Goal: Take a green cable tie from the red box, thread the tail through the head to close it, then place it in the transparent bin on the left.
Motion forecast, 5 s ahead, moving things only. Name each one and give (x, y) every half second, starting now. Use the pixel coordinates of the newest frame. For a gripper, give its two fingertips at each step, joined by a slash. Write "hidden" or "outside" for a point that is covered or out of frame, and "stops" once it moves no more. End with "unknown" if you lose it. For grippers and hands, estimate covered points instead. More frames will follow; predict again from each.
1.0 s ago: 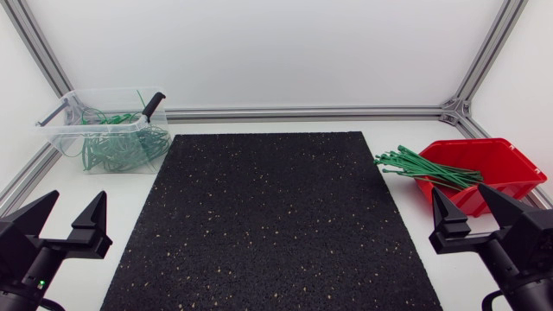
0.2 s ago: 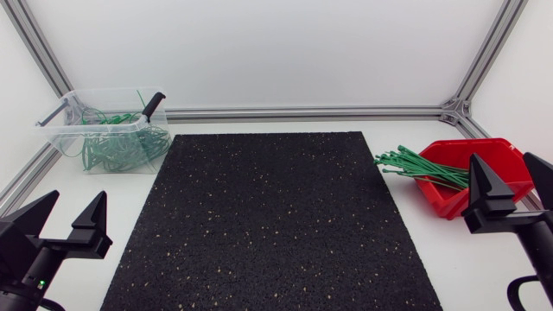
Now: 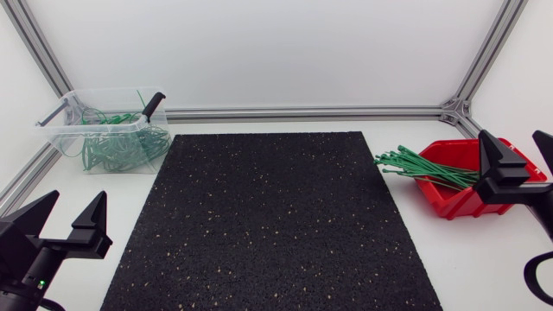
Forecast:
green cable tie: (429, 176) (429, 176) (429, 176) (429, 176) (434, 179) (443, 183) (448, 185) (448, 186) (448, 183) (451, 166) (454, 133)
robot's right gripper: (476, 133)/(537, 133) (469, 101)/(525, 97) (439, 131)/(472, 104) (427, 184)/(431, 152) (416, 192)/(416, 168) (427, 211)/(425, 189) (432, 208)/(429, 178) (422, 212)/(419, 198) (421, 206)/(420, 202) (429, 175)/(429, 171) (455, 89)/(456, 85)

